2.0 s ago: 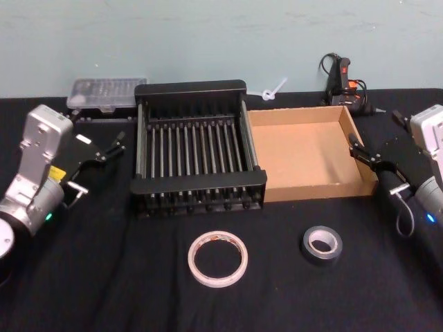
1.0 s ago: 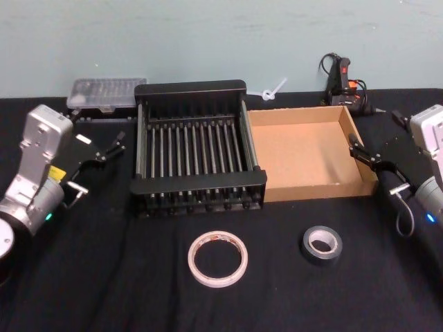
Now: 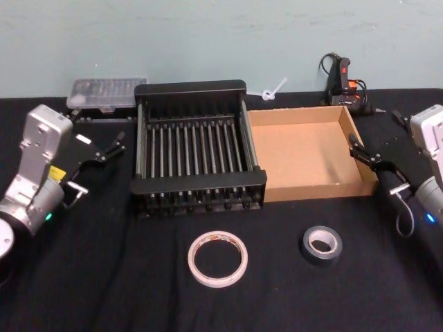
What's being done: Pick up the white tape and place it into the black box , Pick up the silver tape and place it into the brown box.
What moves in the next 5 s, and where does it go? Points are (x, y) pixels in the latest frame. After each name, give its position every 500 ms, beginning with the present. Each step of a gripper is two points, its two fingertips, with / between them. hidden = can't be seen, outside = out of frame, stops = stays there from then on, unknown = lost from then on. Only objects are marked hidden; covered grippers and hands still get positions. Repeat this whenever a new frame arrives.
robot's right gripper: (352, 134)/(392, 114) (348, 132)/(389, 114) (341, 140)/(381, 124) (331, 171)/(370, 153) (329, 202)/(368, 186) (326, 221)/(363, 206) (321, 229)/(357, 214) (320, 236)/(355, 219) (319, 236)/(354, 220) (318, 236)/(354, 220) (324, 233)/(347, 222)

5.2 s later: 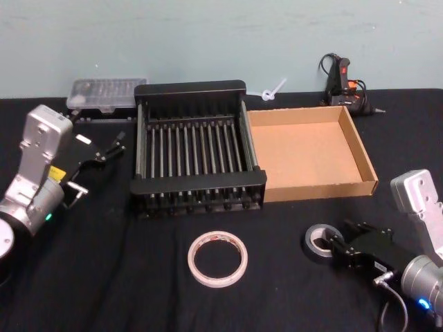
silver tape roll: (324, 243) (326, 228) (328, 214) (328, 196) (323, 167) (317, 138) (310, 129) (310, 137) (315, 143) (318, 141) (320, 141)
robot's right gripper: (328, 231)/(343, 224) (334, 230)/(340, 227) (336, 220)/(342, 217) (338, 182)/(345, 179) (337, 139)/(343, 136) (330, 116)/(336, 113) (321, 118)/(327, 115) (318, 120)/(324, 117) (311, 121)/(330, 114) (304, 125)/(337, 111) (304, 125)/(338, 111)

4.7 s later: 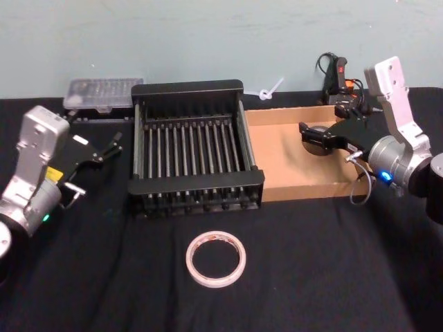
robot's right gripper: (304, 125)/(338, 111) (304, 123)/(338, 109) (303, 129)/(337, 112) (299, 173)/(333, 150) (277, 212)/(308, 186) (248, 223)/(277, 196) (228, 233)/(254, 202) (215, 238)/(238, 207) (216, 248)/(239, 216) (216, 251)/(238, 219) (215, 252)/(238, 220)

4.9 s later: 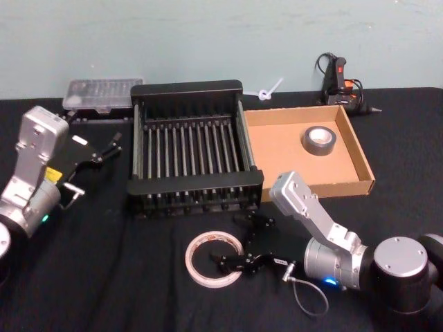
white tape roll: (217, 259) (217, 259) (217, 259) (219, 261) (220, 263) (222, 244) (224, 223) (227, 182) (224, 148) (214, 126) (204, 127)
robot's right gripper: (215, 252)/(237, 220) (215, 253)/(238, 221) (218, 248)/(234, 224) (224, 240)/(230, 232) (227, 238)/(230, 235) (225, 230)/(228, 226) (231, 195)/(233, 191) (235, 158)/(238, 154) (234, 123)/(237, 119) (224, 103)/(228, 100) (216, 106)/(219, 104)

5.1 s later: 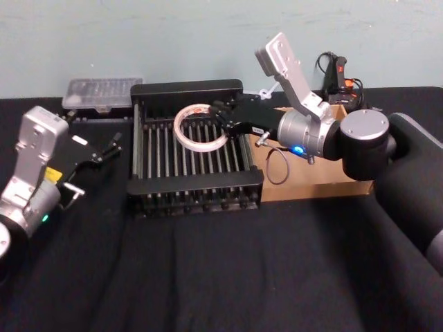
white tape roll: (201, 128) (204, 143) (206, 158) stops
robot's right gripper: (214, 108)/(218, 106) (214, 110)/(217, 107) (206, 114)/(221, 102) (201, 119)/(227, 97) (201, 119)/(227, 96) (217, 104)/(245, 80) (272, 96)/(306, 75) (317, 112)/(355, 95) (324, 132)/(362, 118) stops

